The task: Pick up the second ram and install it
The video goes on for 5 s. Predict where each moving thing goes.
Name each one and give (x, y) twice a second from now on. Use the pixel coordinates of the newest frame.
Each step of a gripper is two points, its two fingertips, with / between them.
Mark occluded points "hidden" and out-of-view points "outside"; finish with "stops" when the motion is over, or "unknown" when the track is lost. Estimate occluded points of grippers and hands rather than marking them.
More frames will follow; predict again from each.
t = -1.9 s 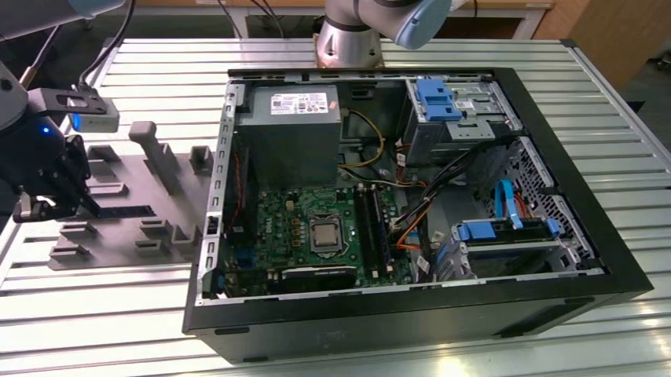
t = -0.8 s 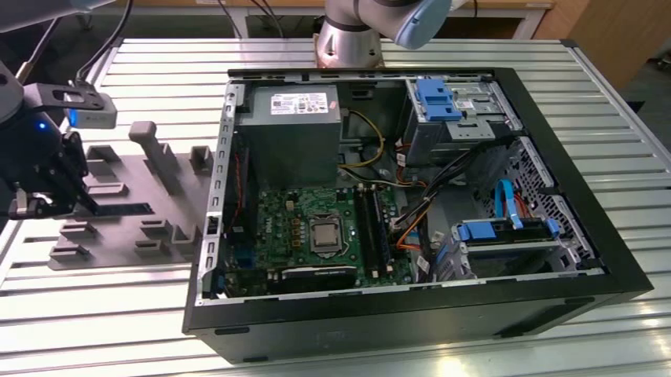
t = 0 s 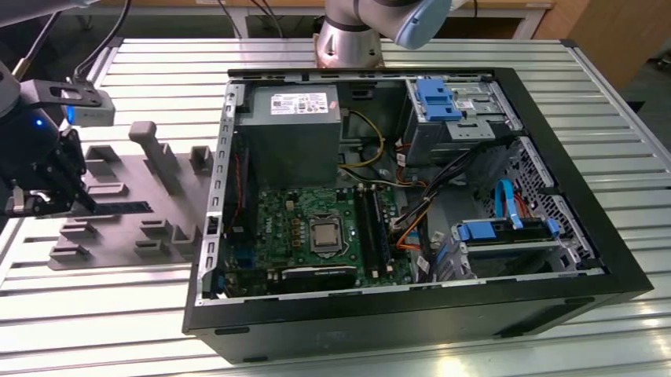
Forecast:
RAM stick: (97, 209) (97, 208) (96, 207) (95, 205) (94, 204) (93, 202) (92, 201) (91, 200) (90, 199) stops
gripper: (89, 211)/(88, 213) (88, 210)/(87, 212) (87, 209)/(86, 211) (86, 208)/(85, 210) (85, 207)/(84, 209) (83, 205)/(82, 208) (82, 204)/(81, 206) (80, 202)/(79, 205) (79, 201)/(78, 204) stops

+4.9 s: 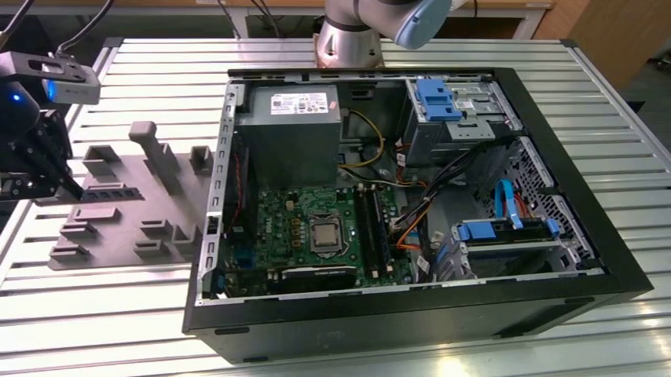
RAM stick: (88, 196) (87, 194) (85, 193) (84, 192) (82, 190) (80, 188) (77, 186) (75, 184) (73, 182) (71, 180) (70, 178)
gripper: (76, 199)/(75, 201) (75, 197)/(74, 199) (73, 195)/(72, 198) (72, 194)/(71, 197) (70, 192)/(69, 195) (68, 191)/(67, 193) (66, 189)/(65, 191) (64, 187)/(63, 189) (62, 185)/(61, 187) (59, 182)/(58, 185) (57, 180)/(56, 183)

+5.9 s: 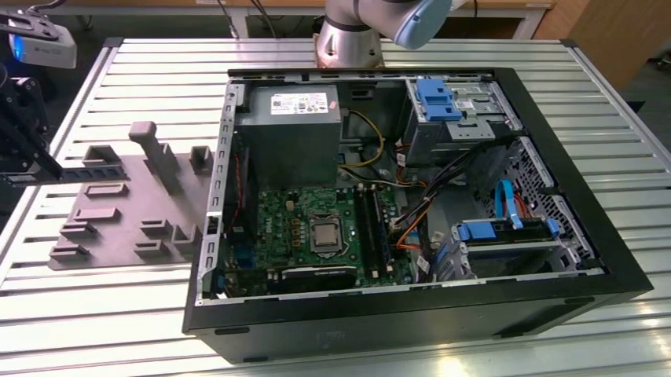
RAM stick: (66, 175) (63, 172) (61, 169) (58, 165) (55, 162) (52, 158) (48, 154) (44, 150) (40, 147) (37, 143) (33, 140)
gripper: (55, 178)/(54, 180) (53, 176)/(52, 178) (50, 173)/(49, 175) (46, 169)/(45, 172) (41, 164)/(40, 167) (37, 160)/(36, 163) (33, 156)/(31, 159) (29, 152)/(27, 155) (25, 149)/(24, 151) (23, 146)/(21, 149) (20, 143)/(18, 146)

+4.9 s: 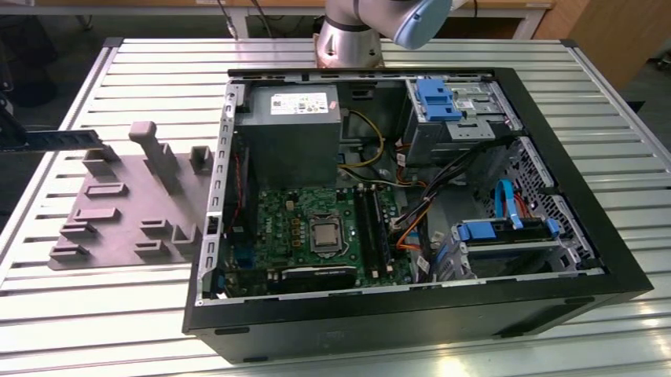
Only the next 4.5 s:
RAM stick: (34, 140) (31, 137) (27, 133) (22, 127) (18, 122) (12, 115) (8, 110) stops
gripper: (20, 144)/(19, 147) (17, 141)/(15, 143) (13, 137)/(12, 140) (8, 132)/(6, 135) (2, 126)/(0, 129) outside outside outside outside outside

